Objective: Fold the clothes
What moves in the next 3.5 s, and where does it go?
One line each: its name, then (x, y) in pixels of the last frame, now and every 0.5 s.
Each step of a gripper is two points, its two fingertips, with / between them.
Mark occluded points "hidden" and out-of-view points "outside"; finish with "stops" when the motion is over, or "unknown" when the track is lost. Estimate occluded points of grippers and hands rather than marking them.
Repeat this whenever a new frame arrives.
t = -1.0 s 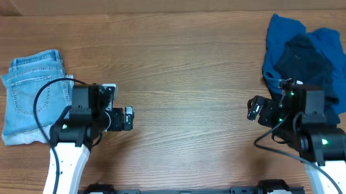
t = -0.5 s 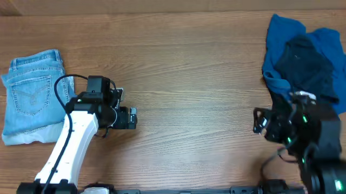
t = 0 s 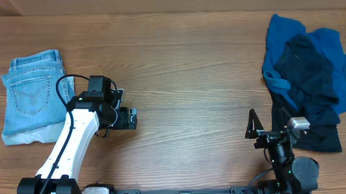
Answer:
robot's left gripper: (111, 124)/(136, 123) (111, 124)/(136, 123) (111, 124)/(136, 123) (110, 121)/(135, 120) (100, 119)/(127, 120) (91, 113)/(121, 115) stops
robot's right gripper: (252, 110)/(281, 108) (244, 111)/(272, 108) stops

